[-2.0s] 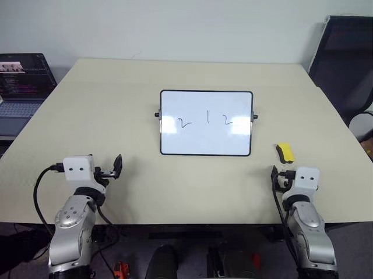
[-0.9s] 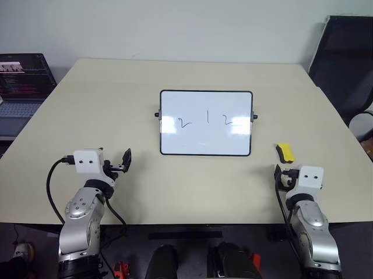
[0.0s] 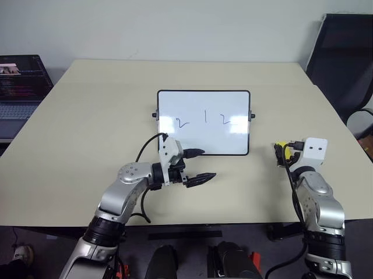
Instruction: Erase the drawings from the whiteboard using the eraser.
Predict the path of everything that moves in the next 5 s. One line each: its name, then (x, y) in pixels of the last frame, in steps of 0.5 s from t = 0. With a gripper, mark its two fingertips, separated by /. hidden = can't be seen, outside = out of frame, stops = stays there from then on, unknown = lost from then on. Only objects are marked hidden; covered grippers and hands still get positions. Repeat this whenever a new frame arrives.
yellow and black eraser: (284, 153) (284, 153) (284, 152) (283, 151) (275, 135) (246, 108) (227, 110) (234, 130) (235, 127) (216, 114) (238, 134)
left gripper: (205, 152)/(216, 174) (207, 149)/(218, 172) (205, 151)/(216, 174) (206, 149)/(217, 172) (188, 131)/(205, 149) (189, 129)/(207, 145) (187, 127)/(205, 143) (181, 124)/(199, 140) (181, 125)/(199, 142) stops
right gripper: (275, 145)/(302, 146) (272, 147)/(298, 147) (272, 149)/(295, 148) (277, 150)/(289, 149) (269, 135)/(281, 134) (240, 109)/(253, 108) (223, 111)/(234, 109) (229, 132)/(240, 129) (230, 129)/(242, 126) (211, 115)/(223, 112) (233, 137)/(244, 132)

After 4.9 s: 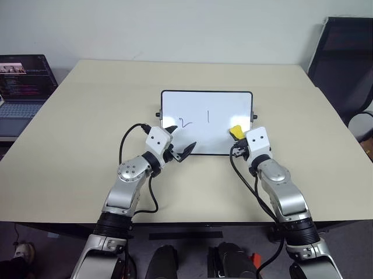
yellow and black eraser: (238, 134) (236, 132) (245, 141) (226, 124) (204, 120) (208, 129) (212, 137) (213, 128) (214, 117) (225, 141) (205, 124)
left gripper: (178, 126)/(196, 142) (178, 126)/(196, 141) (169, 127)/(189, 143) (170, 126)/(190, 142) (169, 127)/(189, 143) (168, 126)/(188, 142) (167, 125)/(187, 141) (166, 125)/(187, 141) (166, 125)/(186, 141) (159, 131)/(180, 146) (157, 130)/(178, 145)
right gripper: (234, 137)/(244, 133) (232, 135)/(243, 131) (239, 142)/(251, 138) (219, 126)/(232, 121) (198, 123)/(210, 118) (203, 131)/(214, 126) (207, 139)/(218, 134) (207, 130)/(219, 125) (207, 119)/(221, 115) (219, 143)/(230, 137) (199, 127)/(210, 120)

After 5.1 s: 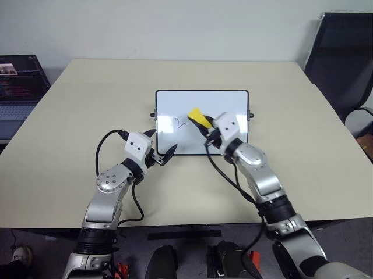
yellow and black eraser: (199, 119) (184, 117) (191, 116) (198, 115) (185, 116) (179, 118) (194, 124) (205, 127) (229, 137) (261, 134) (282, 148)
left gripper: (156, 130)/(177, 144) (152, 128)/(173, 142) (152, 127)/(173, 141) (152, 126)/(173, 140) (151, 127)/(173, 141) (151, 128)/(172, 142) (151, 128)/(172, 142) (152, 127)/(173, 141) (152, 129)/(173, 143) (170, 125)/(189, 142) (209, 147)/(220, 171)
right gripper: (194, 121)/(205, 115) (180, 121)/(189, 115) (187, 120)/(196, 113) (195, 119)/(203, 112) (182, 121)/(190, 113) (176, 123)/(184, 115) (191, 128)/(200, 121) (200, 130)/(210, 124) (224, 140)/(235, 134) (255, 136)/(268, 132) (277, 149)/(288, 146)

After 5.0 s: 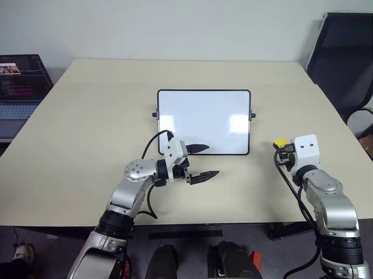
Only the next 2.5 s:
left gripper: (209, 147)/(220, 171) (208, 145)/(218, 170) (208, 145)/(218, 170) (207, 145)/(217, 170) (169, 140)/(185, 158) (111, 133)/(136, 140)
right gripper: (277, 149)/(288, 146) (274, 148)/(286, 145) (276, 149)/(288, 147) (274, 149)/(293, 147) (279, 150)/(306, 149) (288, 151)/(318, 151)

